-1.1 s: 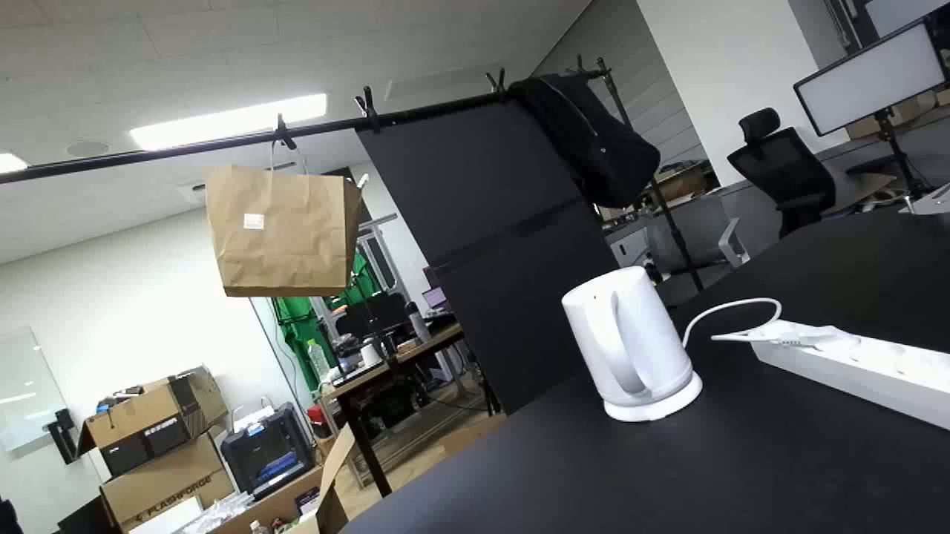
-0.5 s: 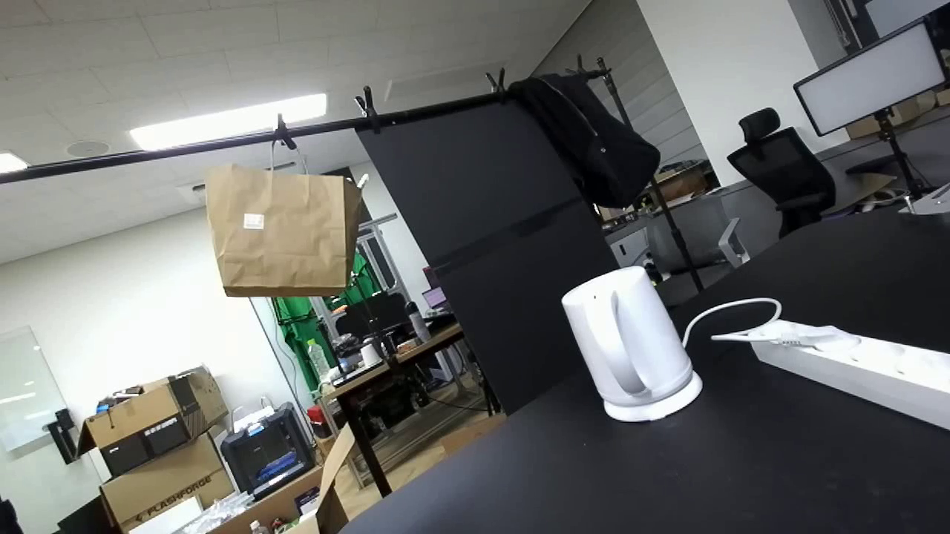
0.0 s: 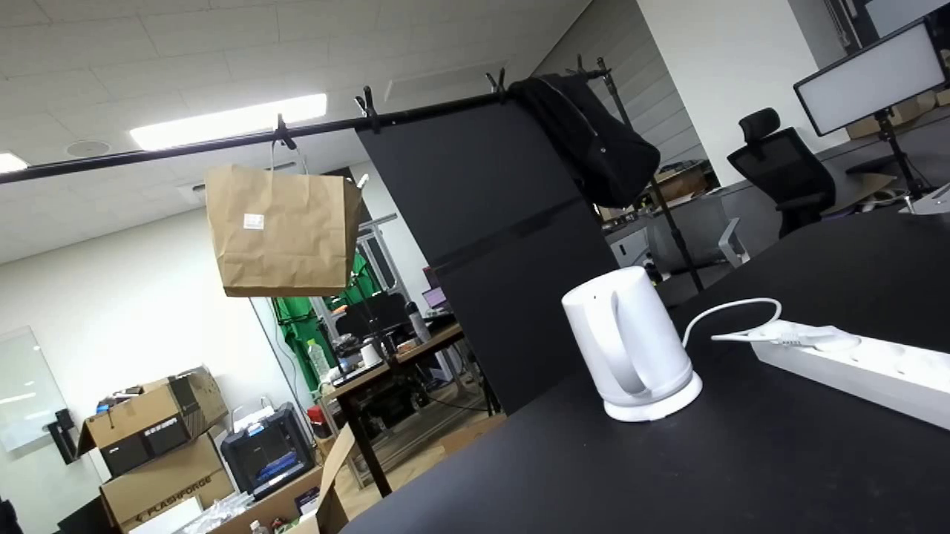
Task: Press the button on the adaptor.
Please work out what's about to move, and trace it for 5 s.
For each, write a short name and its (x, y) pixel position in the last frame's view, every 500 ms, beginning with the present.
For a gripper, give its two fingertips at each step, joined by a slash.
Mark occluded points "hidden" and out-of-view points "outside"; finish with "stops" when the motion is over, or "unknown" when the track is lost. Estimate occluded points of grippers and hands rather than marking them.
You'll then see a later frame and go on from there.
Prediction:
black robot gripper: outside (896, 11)/(907, 6) (914, 61)/(932, 53) (914, 61)/(932, 53) (908, 102)/(927, 95) outside outside outside outside outside outside

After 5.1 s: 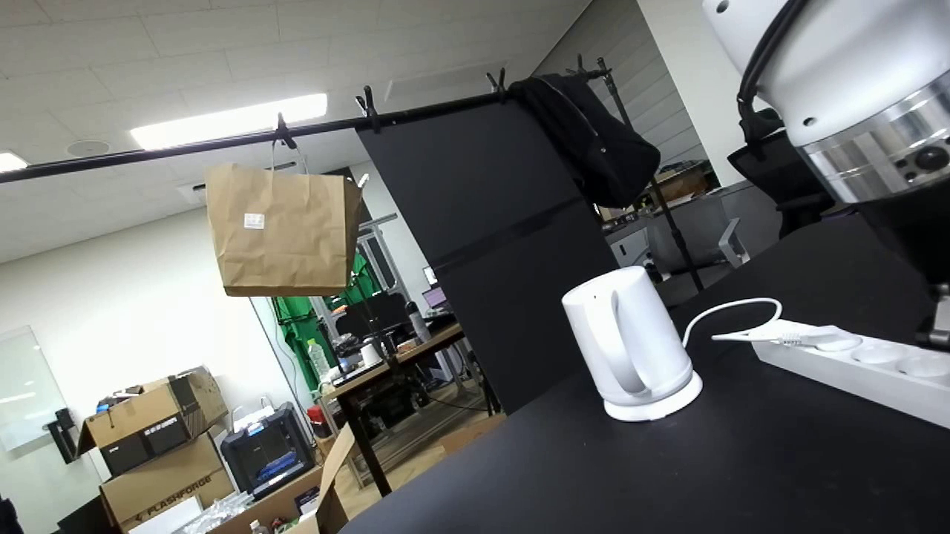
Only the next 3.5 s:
black robot gripper: outside outside outside outside outside (920, 267)/(936, 265) (908, 219)/(924, 215) (904, 205)/(920, 200)

